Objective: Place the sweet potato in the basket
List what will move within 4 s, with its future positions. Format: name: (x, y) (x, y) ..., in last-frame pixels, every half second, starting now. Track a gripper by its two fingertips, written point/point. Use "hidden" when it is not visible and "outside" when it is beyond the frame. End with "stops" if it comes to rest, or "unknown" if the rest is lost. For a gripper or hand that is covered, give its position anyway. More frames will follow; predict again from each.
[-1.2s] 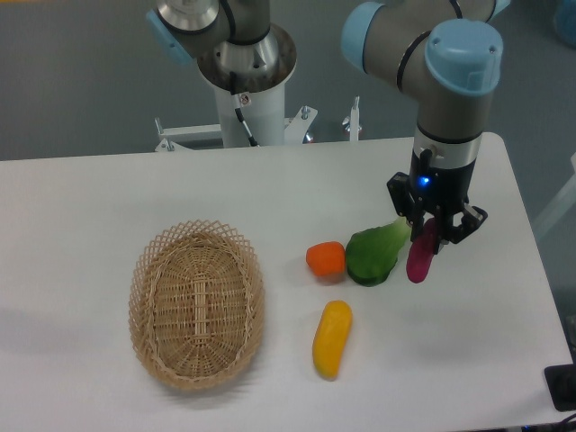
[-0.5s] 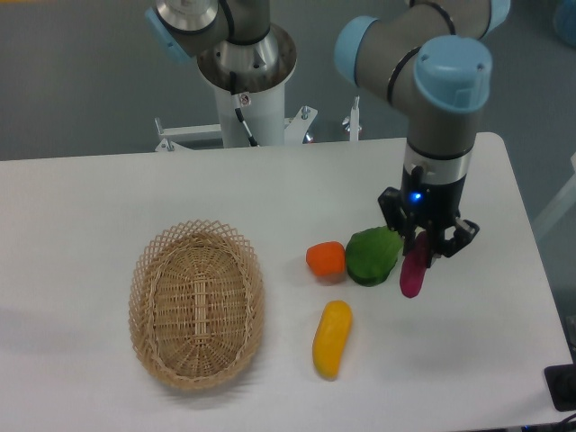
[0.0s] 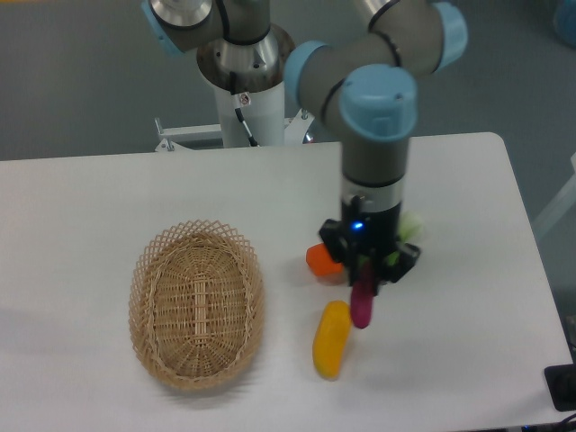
purple sweet potato: (363, 295) (252, 309) (203, 306) (196, 307) (195, 311) (199, 311) (203, 311) stops
gripper: (375, 289)/(357, 283) (263, 308)/(247, 302) (209, 298)/(195, 291) (205, 299)/(191, 291) (207, 302)/(190, 292) (225, 308)/(185, 285) (306, 310)/(255, 295) (429, 266)/(375, 243) (450, 237)/(400, 209)

